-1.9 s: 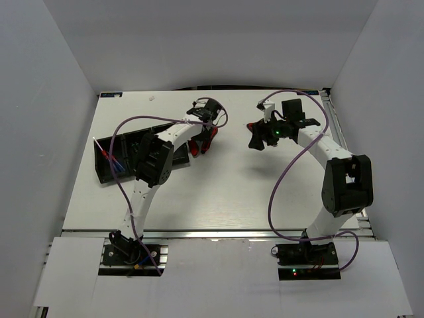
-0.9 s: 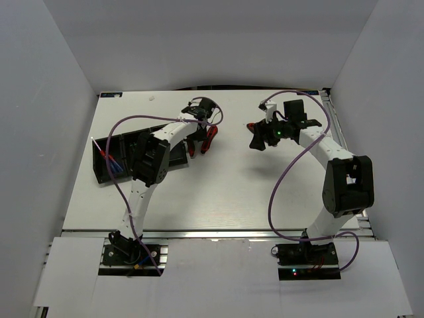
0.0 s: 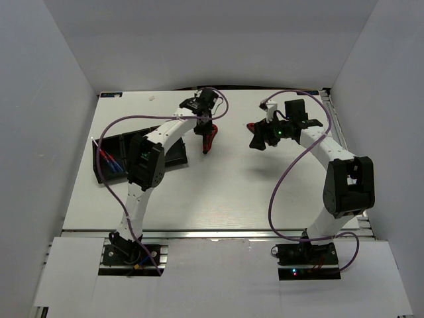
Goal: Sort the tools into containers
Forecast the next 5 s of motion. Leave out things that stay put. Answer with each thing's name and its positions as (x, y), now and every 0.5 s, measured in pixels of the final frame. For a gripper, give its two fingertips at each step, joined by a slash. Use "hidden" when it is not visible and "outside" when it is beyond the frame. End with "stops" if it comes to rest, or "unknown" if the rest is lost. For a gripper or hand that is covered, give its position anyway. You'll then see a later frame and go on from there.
red utility knife 1: (203, 130) (167, 129) (171, 135) (172, 142) (170, 149) stops
red utility knife 2: (262, 134) (262, 134) (262, 134) (262, 134) (262, 134) (262, 134) (262, 135) (249, 138) (190, 134) (162, 126) (165, 129)
robot's left gripper: (202, 133)/(206, 133) (164, 123)/(168, 121) (168, 126)/(171, 124) (166, 131)/(175, 128) (164, 124)/(178, 121) (160, 143)/(174, 139) (159, 145)/(172, 140) (159, 146)/(173, 141) (153, 140)/(167, 134) (145, 144)/(159, 138) (145, 147)/(159, 140)
robot's right gripper: (250, 145)/(261, 138) (249, 147)/(258, 138) (249, 150)/(257, 140) (249, 151)/(258, 142) (253, 139)/(267, 129) (256, 137)/(266, 126) (260, 139)/(264, 134) (255, 143)/(259, 139) (188, 138)/(191, 133) (159, 131)/(164, 126) (163, 132)/(169, 127)

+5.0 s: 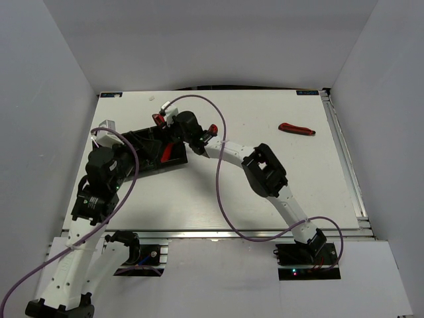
red utility knife 2: (165, 129) (170, 137) stops
red utility knife 3: (210, 139) (210, 139) (210, 139) (210, 139) (210, 139) (210, 139) (211, 139) (210, 139) (195, 133) (176, 135) (177, 137)
robot's left gripper: (145, 147)/(159, 140) (150, 146)/(164, 139) (180, 142)/(192, 136) (209, 134)/(224, 133) (204, 131)/(217, 133) (205, 135)/(216, 138) (207, 136)/(215, 137) (208, 135)/(215, 137) (189, 130)/(197, 130) (169, 130)/(177, 129) (169, 132)/(177, 131)
robot's right gripper: (163, 133)/(169, 128) (161, 131)/(170, 121) (209, 129)/(216, 116) (254, 142)/(264, 131) (260, 150)/(270, 139) (259, 150)/(269, 140) (259, 151)/(269, 140) (260, 151)/(269, 140) (260, 152)/(269, 142) stops

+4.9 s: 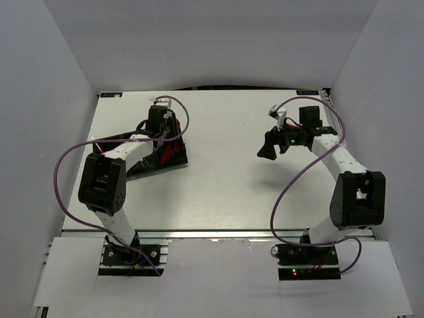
red utility knife 4: (297, 129) (297, 129) hidden (297, 129) (297, 129) (295, 132) (284, 148) (231, 154) (217, 157) (201, 156) (172, 142)
robot's left gripper: (170, 133)/(177, 132) (167, 132)/(179, 131) (166, 128)/(180, 126) (163, 137)/(179, 134) (161, 146)/(177, 141) (164, 147)/(179, 142) (175, 145)/(188, 138) (195, 152)/(205, 142) (201, 154)/(211, 145) (205, 150)/(208, 147) (165, 132)/(168, 129)
robot's right gripper: (257, 154)/(267, 143) (257, 155)/(267, 144) (261, 148)/(271, 134) (288, 137)/(296, 123) (296, 138)/(304, 125) (295, 137)/(299, 131) (284, 153)/(287, 149) (231, 158)/(233, 155) (213, 158)/(215, 155) (207, 162)/(211, 155) (222, 160)/(227, 149)

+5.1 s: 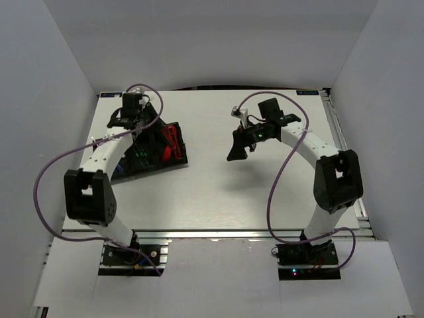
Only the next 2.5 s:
red utility knife 4: (161, 134) (164, 138) (166, 142) stops
robot's left gripper: (161, 127)/(165, 125) (157, 128)/(162, 126) (151, 130)/(166, 124) (146, 117)/(165, 110) (154, 133)/(170, 132) (152, 140)/(167, 142)
robot's right gripper: (226, 159)/(232, 149) (231, 158)/(238, 148) (233, 157)/(240, 147) (242, 153)/(248, 138) (254, 126)/(269, 112) (260, 130)/(277, 117)

